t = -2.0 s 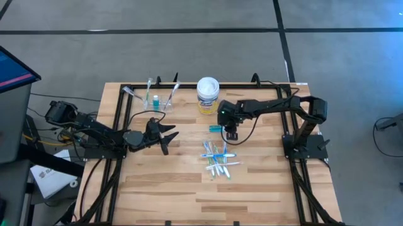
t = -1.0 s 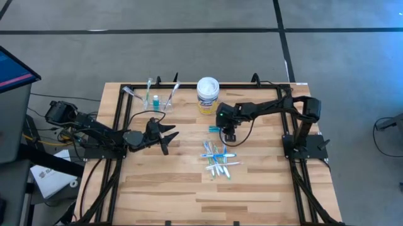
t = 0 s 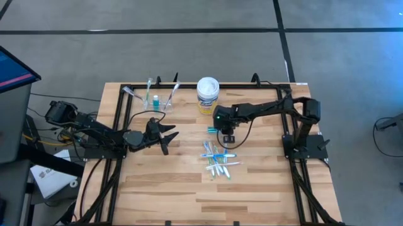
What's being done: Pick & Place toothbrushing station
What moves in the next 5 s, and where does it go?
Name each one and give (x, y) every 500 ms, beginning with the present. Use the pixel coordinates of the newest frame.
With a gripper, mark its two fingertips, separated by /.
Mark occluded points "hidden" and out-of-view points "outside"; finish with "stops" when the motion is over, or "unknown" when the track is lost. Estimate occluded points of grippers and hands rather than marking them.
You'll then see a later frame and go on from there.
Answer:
small teal mouthwash bottle: (217, 130) (212, 128) (201, 133) (194, 141) (192, 144) stops
robot's left gripper: (176, 126)/(178, 132) (176, 127)/(178, 132) (178, 133)/(180, 138) (180, 137)/(181, 141) (182, 138)/(181, 140) (182, 139)/(182, 140) (192, 146)/(192, 147) stops
robot's right gripper: (222, 131)/(222, 128) (218, 128)/(217, 124) (208, 130)/(207, 126) (201, 136)/(200, 133) (198, 140)/(196, 138) (196, 140)/(195, 138) (197, 141)/(195, 138) (197, 143)/(195, 140) (197, 143)/(195, 141) (198, 144)/(195, 141) (200, 141)/(197, 137)

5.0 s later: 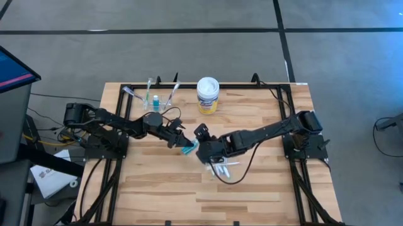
small teal mouthwash bottle: (191, 147) (191, 143) (177, 127) (169, 120) (167, 119) (165, 117) (162, 113) (156, 107) (151, 102) (150, 98) (149, 96)
robot's left gripper: (194, 145)/(193, 146) (194, 141)/(193, 142) (178, 125)/(178, 126) (170, 118)/(171, 119) (167, 116)/(168, 117) (164, 115)/(166, 116) (162, 111)/(164, 112) (154, 105)/(156, 106) (150, 101)/(153, 101) (147, 97)/(149, 97) (149, 95)/(151, 95)
robot's right gripper: (200, 141)/(197, 137) (206, 135)/(204, 130) (206, 133)/(205, 128) (205, 132)/(203, 127) stops

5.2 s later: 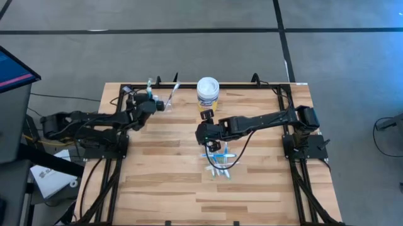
robot's left gripper: (148, 95)/(151, 95) (149, 94)/(153, 94) (147, 93)/(152, 93) (148, 93)/(152, 93) (147, 93)/(152, 93) (148, 93)/(154, 94) (159, 99)/(164, 100) (169, 111)/(172, 114) (175, 125)/(177, 128) (176, 129)/(178, 133) (176, 130)/(178, 133)
robot's right gripper: (202, 131)/(201, 126) (202, 130)/(201, 125) (202, 130)/(201, 125) (202, 130)/(201, 125) (203, 130)/(201, 125) (202, 130)/(201, 125) (203, 137)/(202, 132) (209, 150)/(208, 145) (209, 157)/(208, 152) (208, 158)/(207, 153) (209, 159)/(208, 155)

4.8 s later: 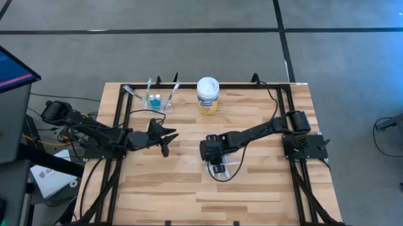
blue and white toothbrush: (219, 155) (218, 154) (213, 151) (207, 147) (200, 143) (195, 139) (192, 133) (188, 128) (187, 127) stops
robot's left gripper: (176, 130)/(178, 134) (176, 130)/(178, 133) (176, 130)/(178, 133) (176, 130)/(178, 133) (176, 130)/(178, 133) (175, 126)/(177, 130) (176, 121)/(178, 125) (177, 121)/(178, 126) (180, 122)/(180, 127) (185, 122)/(186, 127) (186, 123)/(186, 124)
robot's right gripper: (209, 160)/(208, 155) (208, 158)/(208, 157) (206, 156)/(206, 156) (197, 152)/(197, 151) (189, 145)/(189, 145) (184, 136)/(184, 136) (180, 128)/(180, 128) (179, 124)/(179, 124) stops

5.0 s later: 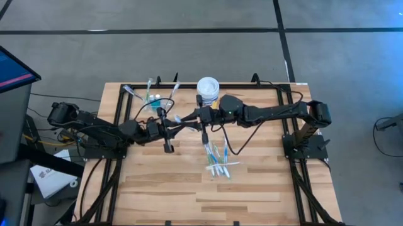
blue and white toothbrush: (186, 124) (179, 118) (170, 110) (165, 102) (162, 96) (163, 95) (164, 96) stops
robot's left gripper: (186, 123)/(186, 124) (181, 117)/(181, 118) (172, 110)/(172, 110) (167, 100)/(167, 101) (163, 94)/(164, 94) (163, 93)/(164, 93) (164, 94)/(164, 94) (164, 95)/(165, 95) (166, 96)/(167, 97) (164, 97)/(167, 98) (161, 95)/(167, 98)
robot's right gripper: (179, 123)/(179, 121) (180, 119)/(180, 116) (180, 121)/(180, 119) (180, 130)/(180, 127) (181, 133)/(180, 130) stops

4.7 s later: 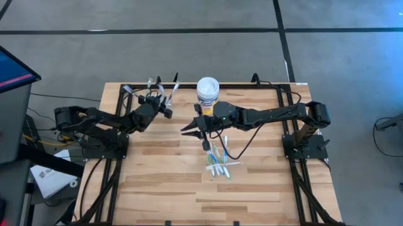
blue and white toothbrush: (164, 97) (167, 97) (171, 97) stops
blue and white toothbrush: (214, 158) (214, 158) (214, 158) (214, 158) (214, 158) (214, 158) (214, 159) (213, 158) (208, 156) (204, 154) (201, 150)
robot's left gripper: (162, 96)/(166, 97) (160, 94)/(167, 97) (169, 99)/(174, 103) (178, 115)/(182, 121) (180, 122)/(183, 129) (180, 124)/(183, 130) (180, 124)/(183, 130) (180, 124)/(183, 130) (181, 124)/(183, 131) (182, 128)/(183, 135) (182, 130)/(184, 136)
robot's right gripper: (181, 134)/(181, 131) (182, 134)/(181, 132) (193, 142)/(192, 140) (207, 153)/(207, 151) (210, 151)/(210, 149) (210, 153)/(211, 150) (210, 153)/(210, 152) (210, 150)/(210, 150) (204, 149)/(204, 149) (199, 148)/(199, 148) (198, 144)/(198, 144)

